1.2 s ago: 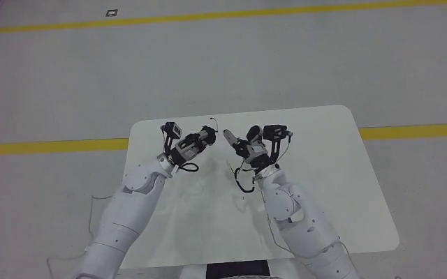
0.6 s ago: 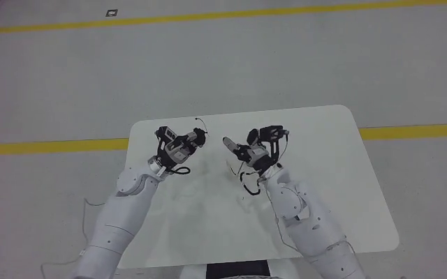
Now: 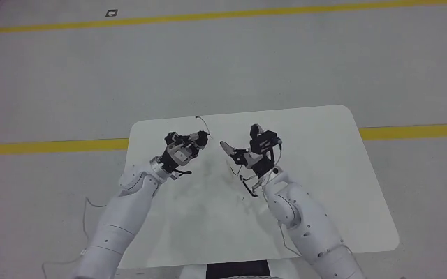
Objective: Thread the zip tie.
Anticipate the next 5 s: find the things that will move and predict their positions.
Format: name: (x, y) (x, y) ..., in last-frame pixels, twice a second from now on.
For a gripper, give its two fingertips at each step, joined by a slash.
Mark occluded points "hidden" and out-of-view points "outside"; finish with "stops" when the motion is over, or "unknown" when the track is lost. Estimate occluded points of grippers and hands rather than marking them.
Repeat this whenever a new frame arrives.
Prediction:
black zip tie: (207, 126) (208, 127) (209, 128) (208, 128) (208, 128) (208, 128) (208, 128) (208, 128) (210, 131) (213, 135) (216, 136)
robot's right gripper: (219, 145)/(254, 127) (216, 153)/(253, 125) (212, 153)/(246, 123) (209, 156)/(243, 124) (210, 149)/(232, 128) (211, 146)/(221, 134) (211, 144)/(216, 139) (212, 143)/(216, 139) (217, 140)/(218, 140) (226, 136)/(226, 136) (229, 135)/(230, 135)

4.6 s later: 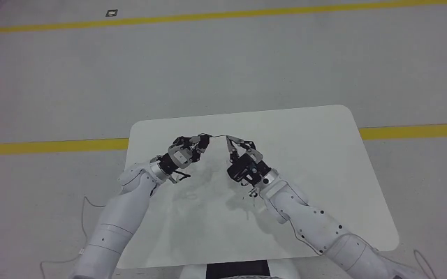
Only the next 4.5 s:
black zip tie: (213, 136) (217, 136) (221, 136) (224, 135) (222, 137) (212, 144) (209, 147) (212, 147) (218, 148) (219, 147)
black bundle: (203, 142) (203, 142) (203, 142) (203, 142) (203, 142) (203, 142) (204, 142) (206, 144) (210, 148) (212, 146)
robot's left gripper: (209, 137)/(209, 137) (209, 137)/(209, 137) (209, 137)/(209, 137) (209, 137)/(209, 137) (209, 137)/(209, 137) (209, 137)/(209, 137) (209, 137)/(209, 137) (212, 140)/(212, 139) (216, 143)/(216, 143) (218, 141)/(218, 141)
robot's right gripper: (227, 136)/(227, 135) (230, 135)/(231, 135) (235, 134)/(235, 133) (237, 133)/(237, 133) (241, 132)/(242, 132) (246, 132)/(246, 132) (233, 146)/(265, 123) (251, 137)/(293, 117) (258, 135)/(301, 116) (258, 135)/(301, 116)

